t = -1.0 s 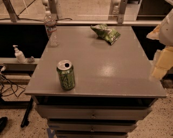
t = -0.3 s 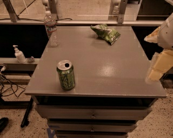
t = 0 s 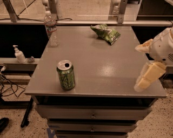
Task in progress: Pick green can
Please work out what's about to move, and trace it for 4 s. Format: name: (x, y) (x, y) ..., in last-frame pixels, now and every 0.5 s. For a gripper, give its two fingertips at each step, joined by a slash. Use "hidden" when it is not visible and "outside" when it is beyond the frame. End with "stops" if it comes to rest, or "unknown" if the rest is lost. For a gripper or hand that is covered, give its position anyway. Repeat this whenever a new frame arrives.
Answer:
green soda can: (66, 75) (66, 75) (66, 75) (66, 75) (66, 75) (66, 75) (66, 75) (64, 73) (66, 70)
robot gripper: (137, 89)/(136, 48) (114, 93)/(116, 54) (97, 92)/(101, 54) (96, 93)/(101, 54) (86, 89)/(94, 52) (72, 84)/(82, 52) (59, 83)/(69, 57) (56, 78)/(64, 60) (58, 74)/(65, 59)

